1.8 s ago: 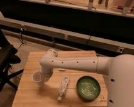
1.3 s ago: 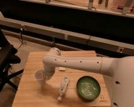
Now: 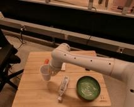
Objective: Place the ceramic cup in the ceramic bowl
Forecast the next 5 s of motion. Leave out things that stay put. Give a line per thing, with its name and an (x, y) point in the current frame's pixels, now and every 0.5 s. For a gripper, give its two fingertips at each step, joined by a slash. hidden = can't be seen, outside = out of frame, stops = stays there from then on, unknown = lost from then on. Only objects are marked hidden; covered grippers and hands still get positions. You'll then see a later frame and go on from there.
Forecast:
white ceramic cup: (46, 72) (49, 72) (51, 71) (54, 70) (59, 70) (63, 70) (67, 70) (70, 70) (73, 70) (76, 71) (78, 72)
robot's right gripper: (52, 75)/(51, 75) (54, 74)/(53, 74) (57, 73)/(56, 73) (60, 73)/(59, 72) (65, 72)/(65, 72) (68, 73)/(68, 72) (72, 73)/(71, 72) (76, 73)/(75, 73) (78, 74)/(77, 73) (81, 74)/(80, 74) (83, 75)/(82, 75)

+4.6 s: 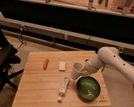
white ceramic cup: (77, 71) (78, 72) (80, 72) (81, 73) (82, 74) (83, 75) (84, 76) (84, 76) (84, 77) (84, 78) (85, 78)
robot's right gripper: (82, 75)/(81, 74) (83, 76)/(82, 75) (85, 77)/(84, 76) (86, 78)/(85, 77) (87, 78)/(86, 78) (88, 79)/(87, 79) (88, 80)/(88, 79) (89, 81)/(88, 80) (89, 82)/(88, 81) (90, 83)/(88, 81) (91, 85)/(88, 81)

